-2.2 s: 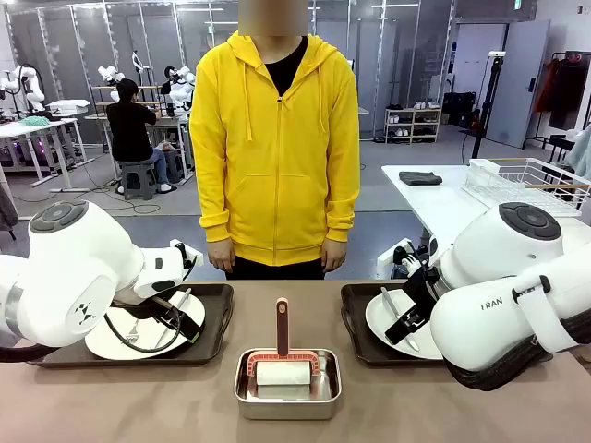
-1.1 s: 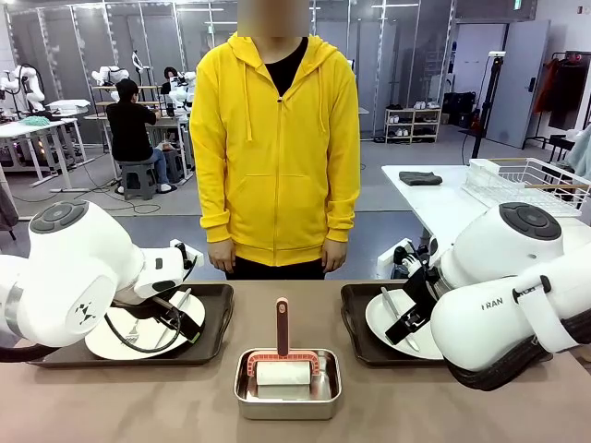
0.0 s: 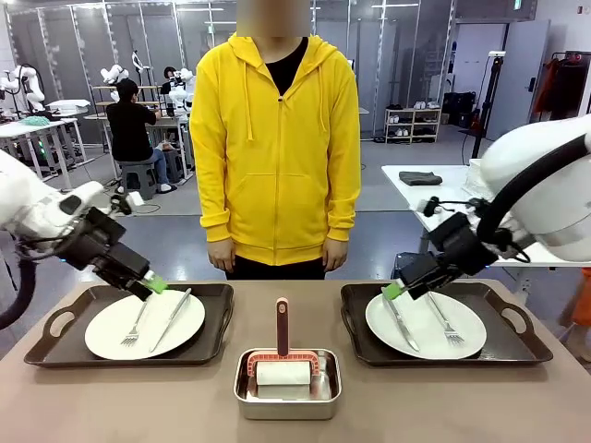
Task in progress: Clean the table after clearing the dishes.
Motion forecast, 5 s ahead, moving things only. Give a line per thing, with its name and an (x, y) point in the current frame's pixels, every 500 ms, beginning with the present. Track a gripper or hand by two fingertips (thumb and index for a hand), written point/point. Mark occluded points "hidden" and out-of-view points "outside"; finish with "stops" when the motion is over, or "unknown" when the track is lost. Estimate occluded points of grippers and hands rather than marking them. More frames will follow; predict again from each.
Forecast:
dark brown tray: (443, 324) (443, 324) (443, 324) (443, 324) (443, 324) (443, 324) (443, 324) (443, 324) (443, 324) (445, 311) (448, 268)
white plate: (426, 324) (426, 324) (426, 324) (426, 324) (426, 324) (426, 324) (426, 324) (426, 324) (426, 324) (430, 310) (440, 266)
silver knife: (400, 319) (400, 319) (400, 319) (400, 319) (400, 319) (400, 319) (400, 319) (400, 319) (400, 319) (405, 307) (421, 267)
silver fork: (443, 317) (443, 317) (443, 317) (443, 317) (443, 317) (443, 317) (443, 317) (443, 317) (443, 317) (444, 303) (445, 259)
hand on the left: (233, 265)/(230, 272) (233, 264)/(230, 271) (234, 264)/(231, 271) (235, 263)/(233, 271) (242, 263)/(239, 271) (249, 262)/(246, 270) (279, 264)/(280, 274) (322, 281)/(323, 294) (340, 292)/(335, 305) (351, 291)/(345, 303) (376, 268)/(372, 276)
hand on the right: (324, 263)/(326, 271) (324, 261)/(327, 268) (324, 260)/(327, 268) (324, 260)/(327, 268) (330, 261)/(332, 268) (335, 261)/(337, 268) (388, 258)/(392, 266) (450, 255)/(459, 266) (470, 274)/(483, 279) (468, 275)/(482, 275) (443, 238)/(454, 237)
robot's left gripper: (162, 291)/(149, 297) (97, 271)/(92, 294) (21, 260)/(18, 291) outside outside stops
robot's right gripper: (412, 297)/(390, 295) (462, 309)/(453, 287) (529, 299)/(528, 268) outside outside stops

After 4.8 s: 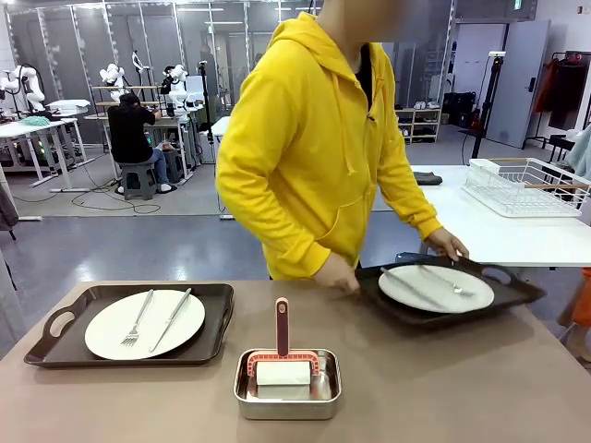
dark brown tray: (447, 292) (449, 233) (444, 212) (446, 203) stops
white plate: (436, 289) (445, 232) (440, 212) (444, 203) (450, 201) stops
silver knife: (413, 288) (433, 235) (436, 217) (442, 207) (449, 206) (449, 206) hidden hidden hidden (449, 206) (449, 206)
silver fork: (446, 281) (444, 225) (437, 207) (438, 199) (443, 197) (442, 197) hidden hidden hidden (442, 197) hidden
hand on the left: (357, 284)/(355, 293) (404, 243)/(398, 249) (428, 224)/(422, 232) (444, 213)/(440, 221) (443, 218)/(437, 226) (405, 245)/(393, 256) (401, 259)/(390, 269) (398, 264)/(393, 274) (421, 223)/(415, 230) (438, 193)/(429, 200) outside
hand on the right: (454, 258)/(466, 257) (427, 209)/(435, 207) outside outside outside outside outside outside outside outside outside
robot's right gripper: outside outside outside outside (562, 310)/(558, 275) (476, 275)/(457, 249) (417, 270)/(388, 261) (362, 287)/(334, 296) (324, 298)/(303, 317) stops

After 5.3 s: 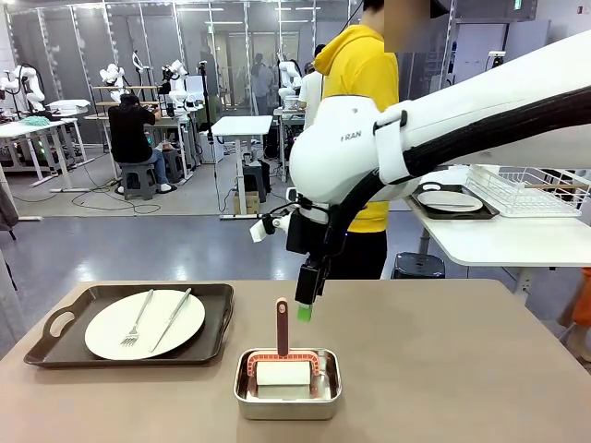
pink lint roller: (283, 355) (283, 355) (283, 355) (283, 355) (283, 355) (283, 355) (283, 355) (282, 349) (289, 332) (292, 324) (292, 317)
silver knife: (449, 206) (449, 206) (449, 206) (449, 206) (449, 206) (449, 206) (449, 206) (449, 206) (444, 185) hidden hidden
hand on the left: outside outside outside outside outside outside outside (447, 200)/(437, 207) (445, 181)/(438, 190) (435, 167)/(429, 175) outside
robot's right gripper: (316, 295)/(303, 319) (297, 287)/(291, 310) (282, 300)/(280, 322) (282, 310)/(280, 335) (288, 316)/(286, 338) (287, 325)/(287, 336) (284, 332)/(284, 333) (284, 331)/(283, 333) (286, 302)/(284, 309) (299, 298)/(296, 305) (298, 295)/(295, 302)

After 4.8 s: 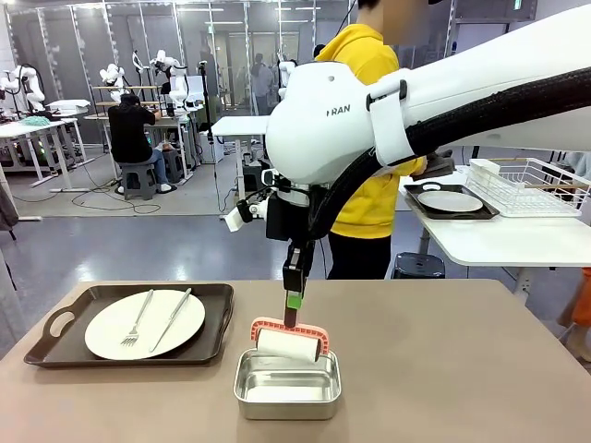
pink lint roller: (290, 326) (305, 303) (334, 292) (360, 296) (367, 306) (366, 307) (365, 312) (365, 316) (369, 317) (383, 318) (411, 317)
white plate: (450, 201) (450, 201) (450, 201) (450, 201) (450, 201) (450, 201) (450, 201) (449, 200) (444, 195) (440, 184) (438, 163)
silver knife: hidden hidden hidden (432, 153) (446, 142) (484, 137) hidden hidden hidden hidden hidden
dark grey cloth: (433, 164) (445, 157) hidden (433, 155) (420, 141) (404, 157) (410, 155) (416, 153) (420, 151) (428, 151) (441, 155)
hand on the left: (425, 164)/(420, 173) outside outside (422, 155)/(419, 166) (441, 149)/(438, 161) (484, 143)/(482, 154) (469, 173)/(466, 184) (455, 196)/(451, 207) (447, 193)/(442, 203) (439, 184)/(433, 193) (430, 164)/(426, 174)
hand on the right: outside outside outside (426, 142)/(432, 148) (416, 132)/(423, 137) outside outside outside outside outside (438, 157)/(445, 151)
robot's right gripper: (296, 300)/(293, 306) (315, 277)/(309, 280) (362, 278)/(356, 276) (385, 288)/(380, 283) (390, 302)/(385, 296) (390, 300)/(384, 294) (389, 306)/(385, 299) (385, 312)/(380, 306) (386, 315)/(381, 308) (403, 315)/(399, 308) (434, 314)/(429, 307)

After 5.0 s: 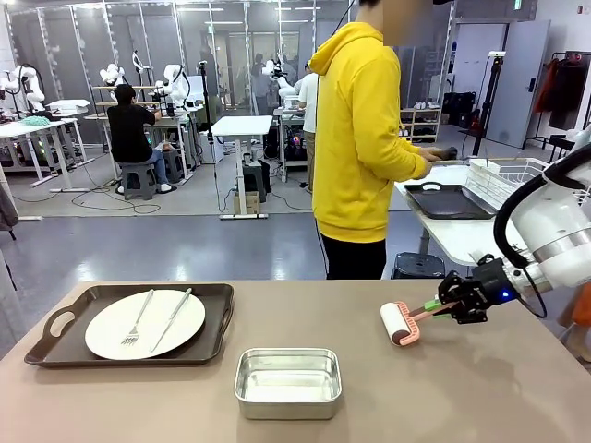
pink lint roller: (411, 317) (443, 317) (464, 317) (481, 316) (483, 310) (482, 302) (483, 293) stops
white plate: (438, 163) (436, 159) (444, 164) (453, 173) (461, 167) (475, 159) (515, 149) (545, 146) (551, 163) (552, 168) (552, 169)
dark grey cloth: (441, 155) (434, 154) (433, 159) (433, 166) (433, 164) (425, 177) (416, 173) (409, 175) (403, 181) hidden hidden
hand on the left: (430, 164)/(426, 174) (429, 166)/(424, 176) (435, 168)/(430, 178) (443, 170)/(439, 181) (450, 168)/(445, 178) (459, 161)/(454, 171) (503, 143)/(498, 154) (548, 128)/(542, 141) (558, 137)/(551, 149) (523, 152)/(517, 164) (481, 167)/(475, 180)
hand on the right: (438, 157)/(445, 151) (425, 153)/(433, 148) outside outside outside outside outside outside outside outside outside
robot's right gripper: (434, 314)/(429, 307) (463, 314)/(458, 307) (490, 311)/(485, 305) (504, 308)/(498, 303) (509, 307)/(502, 302) (505, 296)/(497, 292) (505, 281)/(496, 277) stops

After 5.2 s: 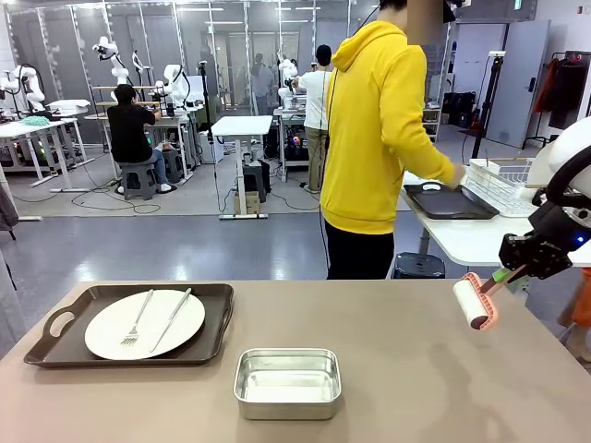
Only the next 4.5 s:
pink lint roller: (484, 293) (446, 268) (360, 280) (329, 295) (322, 302) (297, 324) (286, 337) (284, 343) (285, 348) (286, 353)
hand on the left: (464, 174)/(458, 186) (408, 215)/(400, 226) (395, 225)/(390, 236) (389, 226)/(383, 235) outside outside (262, 251)/(260, 259) (234, 249)/(232, 257) (244, 255)/(242, 263) (255, 264)/(253, 272)
hand on the right: outside (406, 170)/(414, 171) outside outside outside outside (365, 235)/(363, 244) (347, 244)/(344, 252) (343, 259)/(342, 267) (352, 268)/(354, 277)
robot's right gripper: (506, 280)/(498, 277) (467, 247)/(460, 249) (374, 251)/(371, 257) (327, 275)/(326, 283) (329, 276)/(328, 284) (304, 294)/(304, 302) (286, 314)/(288, 322) (286, 318)/(287, 326) (287, 322)/(286, 329) (289, 327)/(288, 333)

